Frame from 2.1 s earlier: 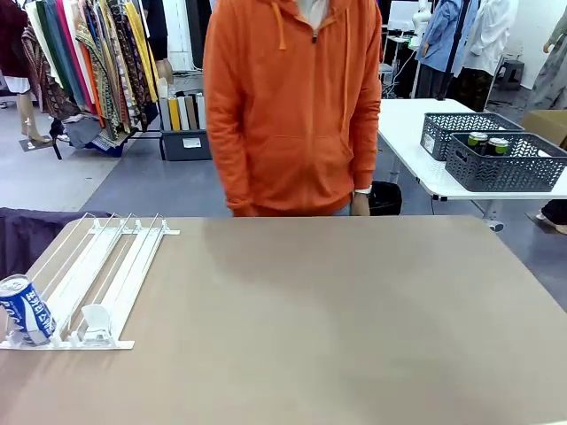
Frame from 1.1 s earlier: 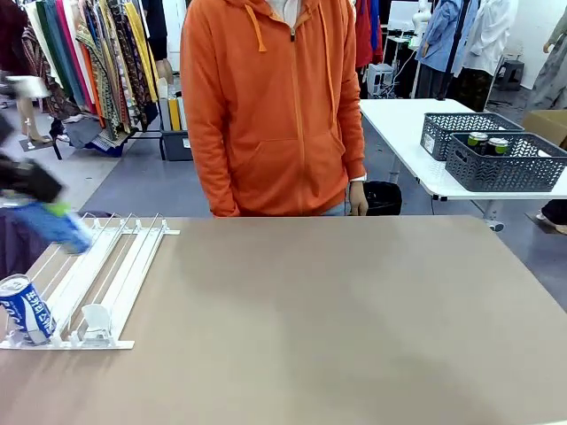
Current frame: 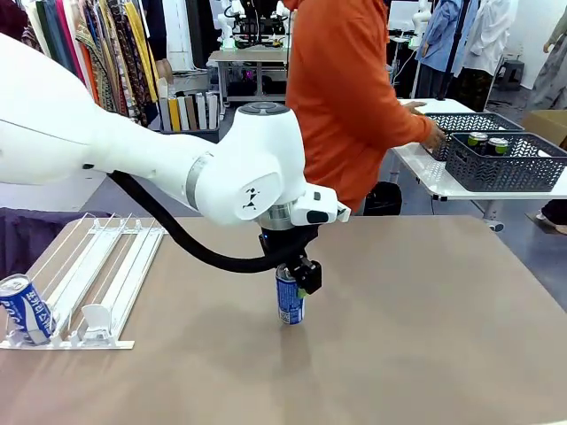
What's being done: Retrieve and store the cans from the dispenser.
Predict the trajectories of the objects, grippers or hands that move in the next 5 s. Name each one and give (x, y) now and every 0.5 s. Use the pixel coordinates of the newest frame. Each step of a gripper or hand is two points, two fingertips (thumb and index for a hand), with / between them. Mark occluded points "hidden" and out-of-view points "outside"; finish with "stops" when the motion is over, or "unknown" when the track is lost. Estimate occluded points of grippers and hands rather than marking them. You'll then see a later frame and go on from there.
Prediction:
blue drink can: (291, 294) (295, 298) (296, 298) (296, 298) (296, 298) (296, 298) (296, 298) (296, 298) (296, 298) (316, 284) (350, 261)
dark gray plastic basket: (471, 136) (488, 109) (501, 117) (482, 210) (478, 264) stops
hand on the left: (442, 132)/(444, 144) (460, 110)/(469, 120) (449, 108)/(464, 118) (411, 169)/(415, 189) (411, 205)/(412, 229) outside outside outside (283, 210)/(283, 226) (311, 220)/(308, 240) (356, 237)/(351, 263)
hand on the right: (425, 104)/(427, 116) outside (453, 95)/(462, 100) (454, 157)/(468, 164) (463, 199)/(480, 212) (422, 207)/(435, 220) (381, 216)/(390, 227) (350, 222)/(356, 233) (361, 222)/(367, 232) (375, 221)/(381, 231) (392, 221)/(398, 231)
robot's left gripper: (304, 296)/(287, 280) (309, 301)/(292, 285) (315, 289)/(287, 265) (258, 218)/(233, 206) (48, 178)/(37, 194) outside outside outside outside (6, 257)/outside (2, 263)/outside

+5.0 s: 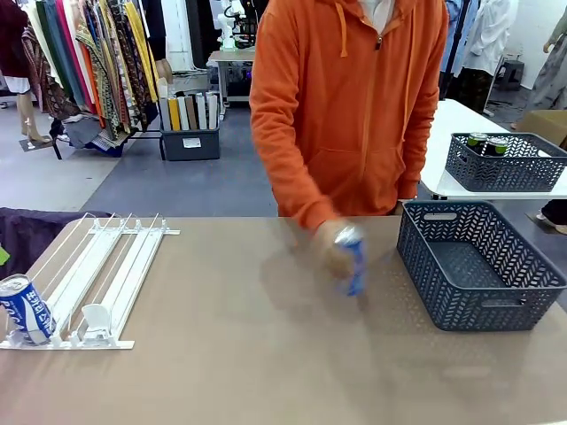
blue drink can: (350, 261) (447, 238) (466, 235) stops
blue drink can: (27, 310) (27, 310) (27, 310) (27, 310) (24, 300) (20, 287) (17, 274) (8, 241) (3, 208) (53, 205) (230, 233)
hand on the left: (356, 237)/(351, 263) (454, 221)/(467, 236) (454, 202)/(469, 219) (335, 192)/(341, 200) outside outside outside outside outside outside outside
hand on the right: (392, 221)/(398, 231) outside outside (369, 221)/(375, 231) (365, 221)/(370, 230) (359, 220)/(365, 229) (353, 219)/(360, 228) (363, 220)/(369, 229) (377, 221)/(382, 231) (383, 224)/(388, 234) (372, 224)/(377, 233)
robot's left gripper: (2, 263)/outside (29, 283)/outside (38, 291)/outside (40, 302)/outside (35, 307)/(6, 306) (31, 307)/(7, 305) (20, 283)/outside outside outside (32, 191)/(7, 190) (254, 235)/(235, 225)

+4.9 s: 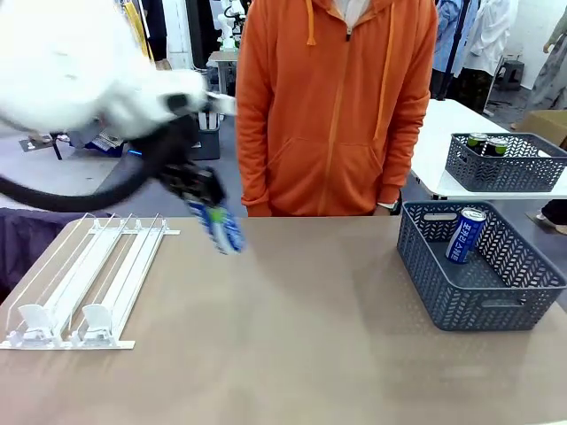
blue drink can: (217, 222) (281, 274) (281, 282) (282, 290) (282, 290) (282, 290) (400, 229) (462, 254) stops
hand on the left: outside outside outside outside outside (299, 259)/(260, 274) (396, 205)/(398, 226) (470, 229)/(478, 248) (378, 195)/(382, 205) outside outside
hand on the right: (373, 224)/(378, 234) (366, 222)/(371, 232) (365, 222)/(371, 232) (365, 222)/(370, 232) (365, 220)/(371, 230) (366, 219)/(372, 228) outside (369, 215)/(377, 222) (364, 217)/(371, 226) (348, 220)/(354, 229) (348, 220)/(354, 230)
robot's left gripper: (225, 221)/(206, 213) (287, 279)/(270, 264) (284, 295)/(269, 279) (291, 294)/(272, 274) (265, 223)/(236, 205) (102, 177)/(80, 186) outside outside stops

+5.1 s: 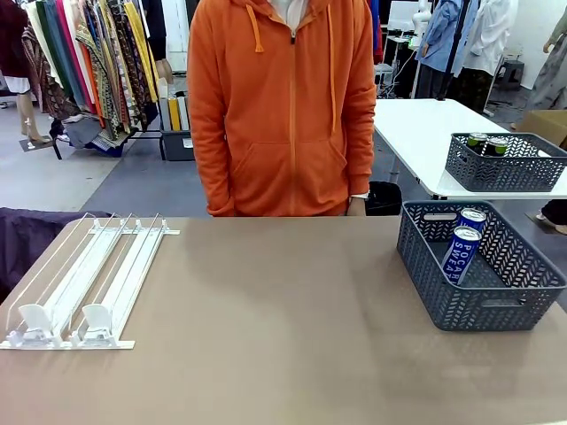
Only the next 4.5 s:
blue drink can: (466, 236) (466, 236) (466, 236) (486, 175) (511, 99) (483, 126) (481, 138) stops
blue drink can: (461, 256) (460, 256) (460, 256) (475, 188) (494, 102) (468, 125) (466, 136) stops
dark gray plastic basket: (478, 265) (479, 264) (479, 263) (490, 192) (502, 104) (474, 126) (471, 136) stops
hand on the left: outside outside (413, 207)/(415, 240) (443, 153)/(453, 175) (481, 86)/(499, 94) (464, 112)/(479, 119) (462, 123)/(478, 131) (402, 174)/(397, 187) outside outside
hand on the right: (348, 220)/(354, 230) (407, 214)/(419, 221) (467, 208)/(483, 212) (468, 150)/(482, 152) (455, 80)/(465, 79) outside outside (386, 171)/(390, 181) (360, 191)/(364, 201) (326, 216)/(331, 226)

